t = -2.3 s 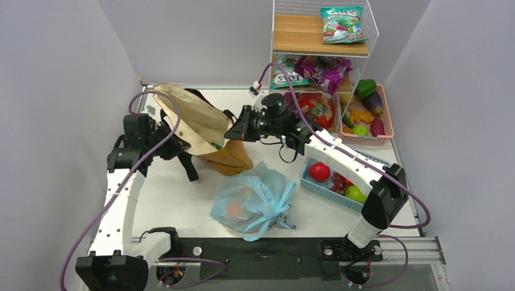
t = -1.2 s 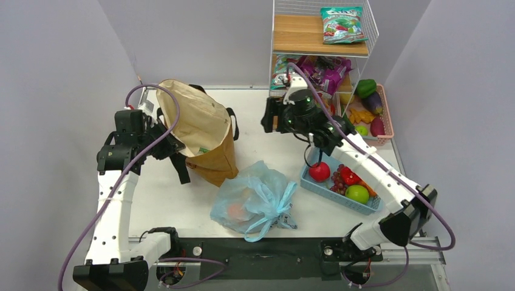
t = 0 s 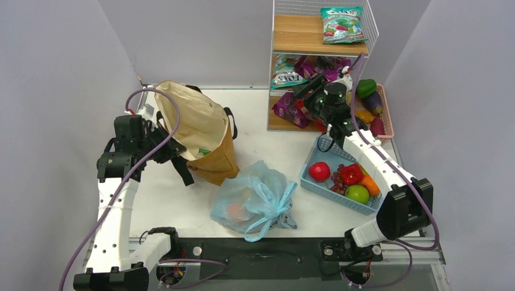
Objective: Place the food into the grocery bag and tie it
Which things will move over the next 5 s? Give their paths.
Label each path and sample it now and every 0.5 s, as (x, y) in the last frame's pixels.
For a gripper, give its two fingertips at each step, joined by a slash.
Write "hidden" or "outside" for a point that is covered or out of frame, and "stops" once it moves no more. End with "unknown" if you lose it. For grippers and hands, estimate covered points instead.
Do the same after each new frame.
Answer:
teal candy packet: (289, 72) (289, 72) (289, 72) (289, 72) (289, 72) (289, 75) (289, 80) (286, 84) (277, 85) (247, 87) (208, 99)
robot's right gripper: (294, 88)/(304, 97) (295, 80)/(302, 88) (295, 78)/(301, 85) (295, 79)/(299, 83) (293, 81)/(294, 83) (295, 77)/(296, 78) (297, 75)/(298, 76) (289, 76)/(290, 78) (285, 75)/(286, 76) (251, 78)/(252, 79) (206, 87)/(207, 87)

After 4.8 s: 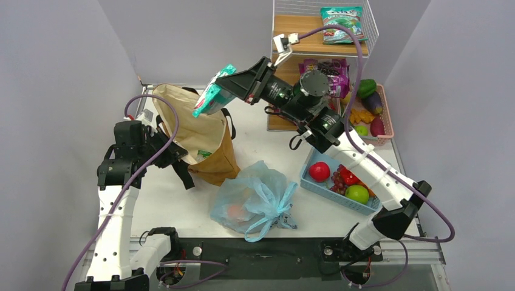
teal candy packet: (215, 92) (200, 113) (199, 129) (211, 142) (211, 142) (211, 142) hidden hidden hidden hidden hidden
robot's left gripper: (186, 152)/(187, 151) (186, 152)/(187, 151) (186, 152)/(187, 152) (186, 153)/(187, 152) (186, 154)/(187, 153) (186, 154)/(187, 153) (179, 141)/(180, 141) (173, 131)/(174, 131) (168, 126)/(170, 125) stops
robot's right gripper: (217, 79)/(217, 79) (196, 103)/(197, 104) (183, 113)/(194, 117) (205, 102)/(224, 105) (226, 101)/(246, 103) (219, 112)/(228, 112) (230, 118)/(232, 118) (237, 134)/(239, 134) (239, 129)/(259, 128) (283, 144)/(306, 147) (299, 166)/(317, 180)

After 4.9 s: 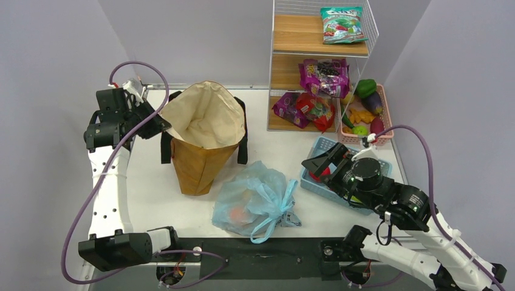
knotted light blue plastic bag: (255, 203) (255, 203) (255, 203) (255, 203) (256, 199) (265, 177) (270, 148) (271, 111) (245, 85) (204, 103) (208, 115)
robot's right gripper: (302, 162)/(319, 177) (285, 191)/(303, 206) (275, 203)/(294, 219) (271, 200)/(288, 216) (275, 205)/(277, 206) (270, 174)/(272, 175) (279, 127)/(282, 127) (283, 75)/(286, 75) (253, 49)/(256, 48) (197, 85)/(198, 85) (190, 102)/(190, 102)

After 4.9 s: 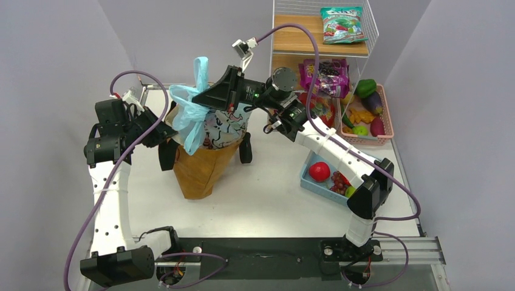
tan canvas tote bag: (206, 143) (208, 145) (210, 146) (212, 147) (213, 148) (214, 149) (215, 150) (216, 149) stops
knotted light blue plastic bag: (209, 114) (201, 125) (209, 129) (218, 133) (219, 135) (221, 137) (223, 141) (223, 138) stops
robot's right gripper: (191, 101)/(192, 100) (168, 114)/(168, 113) (172, 114)/(171, 114) (204, 130)/(205, 131) (211, 135)/(212, 135) (213, 142)/(215, 142) (220, 143)/(231, 137) (230, 134)/(249, 122) (263, 126)/(286, 124) (255, 133)/(269, 134) (258, 137)/(260, 137)

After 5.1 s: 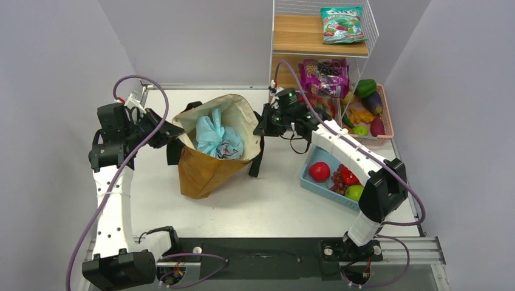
tan canvas tote bag: (215, 144) (218, 130) (214, 142) (212, 146) (212, 141) (220, 133) (225, 133) (231, 132) (241, 133) (258, 142) (261, 142)
knotted light blue plastic bag: (219, 136) (213, 139) (220, 152) (219, 155) (212, 145) (221, 135) (226, 133) (232, 132) (242, 131) (263, 134) (265, 135)
robot's left gripper: (183, 130)/(184, 129) (197, 131)/(197, 130) (216, 137)/(216, 137) (210, 136)/(211, 135) (191, 132)/(192, 131) (191, 129)/(191, 128) (190, 128)/(194, 123) (179, 120)/(189, 111) (174, 128)/(184, 119) (175, 133)/(186, 124) (174, 145)/(188, 134)
robot's right gripper: (254, 133)/(255, 134) (220, 119)/(222, 119) (213, 134)/(215, 134) (215, 134)/(217, 134) (227, 125)/(228, 125) (246, 113)/(247, 113) (247, 110)/(253, 112) (245, 106)/(260, 110) (255, 107)/(271, 111) (256, 111)/(272, 114) (260, 110)/(276, 112)

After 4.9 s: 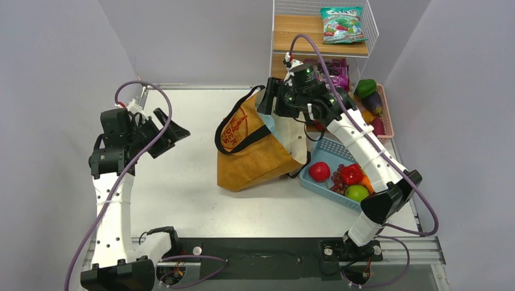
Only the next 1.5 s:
robot's left gripper: (174, 143)/(188, 132) (172, 158)/(188, 149) (167, 169)/(185, 162) (166, 172)/(184, 165)
robot's right gripper: (259, 110)/(275, 112) (272, 114)/(291, 113) (297, 121)/(325, 120) (310, 142)/(335, 145)

